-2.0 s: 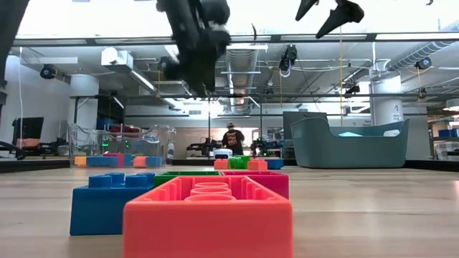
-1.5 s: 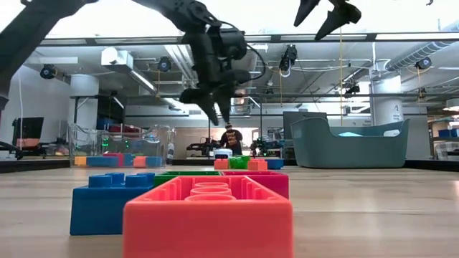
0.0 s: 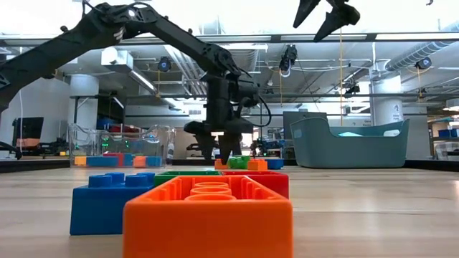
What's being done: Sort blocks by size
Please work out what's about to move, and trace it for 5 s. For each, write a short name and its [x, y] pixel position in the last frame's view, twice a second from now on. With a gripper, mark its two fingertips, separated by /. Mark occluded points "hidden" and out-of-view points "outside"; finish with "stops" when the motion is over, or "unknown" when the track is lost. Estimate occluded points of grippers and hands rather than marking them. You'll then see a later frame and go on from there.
small orange block: [222, 164] [222, 164] [223, 164] [224, 164] [220, 137] [196, 111] [149, 108] [124, 120] hidden hidden hidden
left gripper: [208, 161]/[224, 164] [214, 163]/[232, 166] [215, 166]/[230, 168] [217, 166]/[228, 168] [213, 140]/[222, 141] [190, 113]/[198, 113] [143, 110]/[151, 111] [121, 114]/[129, 114] [127, 94]/[138, 91] [133, 75]/[146, 69] [136, 58]/[148, 49]
right gripper: [294, 29]/[314, 42] [294, 29]/[314, 43] [295, 35]/[316, 48] [296, 36]/[316, 50] [296, 37]/[316, 51] [296, 37]/[316, 51] [294, 35]/[314, 50] [285, 37]/[305, 53] [271, 48]/[291, 64] [256, 59]/[277, 76] [245, 75]/[268, 91]

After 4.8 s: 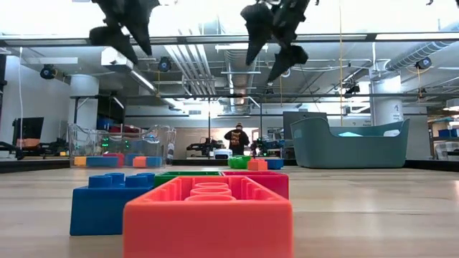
left gripper: [137, 63]/[151, 55] [135, 51]/[145, 40] [134, 46]/[142, 34] [134, 46]/[143, 37] [134, 47]/[143, 38] [134, 47]/[143, 38] [136, 46]/[145, 37] [138, 45]/[147, 36] outside outside outside
right gripper: [247, 65]/[268, 82] [242, 91]/[267, 103] [242, 139]/[264, 144] [242, 154]/[261, 153] [241, 160]/[259, 157] [239, 159]/[257, 156] [243, 164]/[258, 160] [247, 171]/[261, 166] outside outside outside

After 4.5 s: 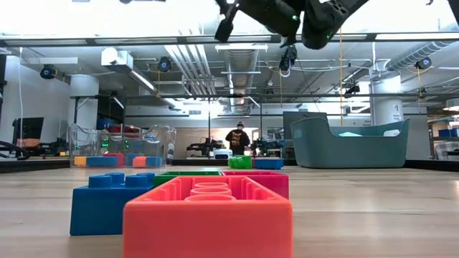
small orange block: hidden hidden hidden hidden hidden [149, 90] [138, 136] [123, 159] stops
left gripper: outside outside outside outside outside [144, 84]/[153, 81] [131, 97]/[143, 92] [143, 65]/[155, 57] [153, 37]/[163, 15] [163, 42]/[174, 18] [164, 44]/[176, 21]
right gripper: outside outside outside outside [192, 19]/[207, 32] [199, 41]/[209, 75] [195, 33]/[204, 65] [212, 60]/[223, 85] [254, 114]/[265, 119] [273, 146]/[281, 147] [275, 150]/[286, 149]

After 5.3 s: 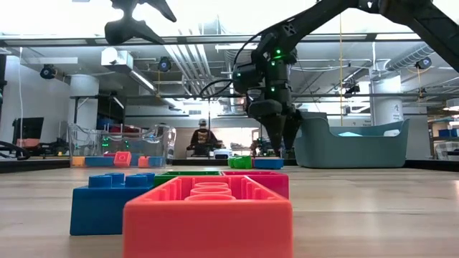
long blue block: [269, 163] [269, 163] [269, 163] [269, 163] [269, 163] [269, 163] [269, 163] [261, 123] [253, 83] hidden hidden
left gripper: [164, 44]/[176, 21] [164, 44]/[176, 21] [164, 44]/[176, 21] [165, 44]/[176, 22] [165, 46]/[177, 25] [167, 44]/[178, 23] [168, 44]/[179, 23] [172, 28]/[177, 11] [177, 13]/[176, 0] outside outside
right gripper: [277, 153]/[288, 151] [265, 155]/[278, 154] [274, 133]/[287, 135] [280, 111]/[290, 113] [283, 90]/[289, 91] [266, 128]/[271, 127] [262, 162]/[271, 158] [256, 126]/[266, 124] [249, 85]/[260, 85] outside outside

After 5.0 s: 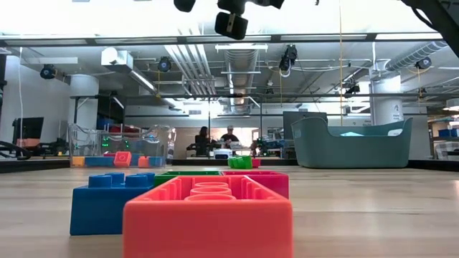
long blue block: hidden hidden hidden [173, 30] [130, 96] [117, 135] [110, 158] stops
left gripper: outside outside outside [166, 35]/[173, 27] [125, 89]/[132, 83] [128, 78]/[135, 70] [134, 61]/[141, 50] [142, 45]/[148, 33] [144, 48]/[150, 37] [149, 52]/[155, 43] [154, 55]/[161, 46]
right gripper: outside outside outside [220, 22]/[221, 2] [230, 48]/[230, 16] [224, 43]/[235, 45] [226, 65]/[242, 79] [236, 123]/[249, 123] [233, 157]/[247, 155] [226, 162]/[243, 161] [228, 168]/[242, 168]

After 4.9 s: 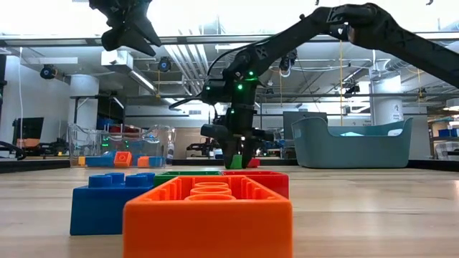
bright green block: [234, 162] [232, 162] [232, 162] [232, 162] [232, 162] [234, 161] [234, 161] [238, 162] [244, 162] stops
right gripper: [227, 168]/[244, 168] [230, 159]/[238, 158] [230, 135]/[235, 130] [232, 150]/[237, 148] [236, 159]/[242, 160] [237, 152]/[242, 151] [230, 151]/[234, 149] [233, 153]/[238, 151] [244, 146]/[249, 144] [241, 142]/[247, 139] [241, 170]/[255, 164]

